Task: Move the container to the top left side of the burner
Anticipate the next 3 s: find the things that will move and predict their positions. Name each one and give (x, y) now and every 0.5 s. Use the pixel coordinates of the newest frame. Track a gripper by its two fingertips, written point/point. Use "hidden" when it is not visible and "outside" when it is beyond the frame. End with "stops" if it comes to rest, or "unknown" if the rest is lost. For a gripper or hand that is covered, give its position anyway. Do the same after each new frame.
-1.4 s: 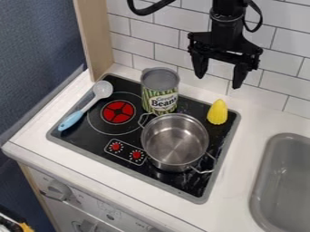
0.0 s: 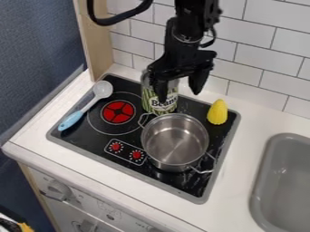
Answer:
green beans can: (160, 92) (160, 89) (151, 85) (132, 80) (114, 74) (111, 72) (111, 72)
gray spoon with blue handle: (87, 105) (87, 105) (86, 105) (84, 105) (81, 105) stops
black robot gripper: (162, 102)/(196, 94) (161, 103)/(191, 94) (152, 100)/(179, 91) (133, 92)/(158, 81) (116, 86)/(139, 73) (114, 84)/(137, 71) (114, 83)/(138, 70)

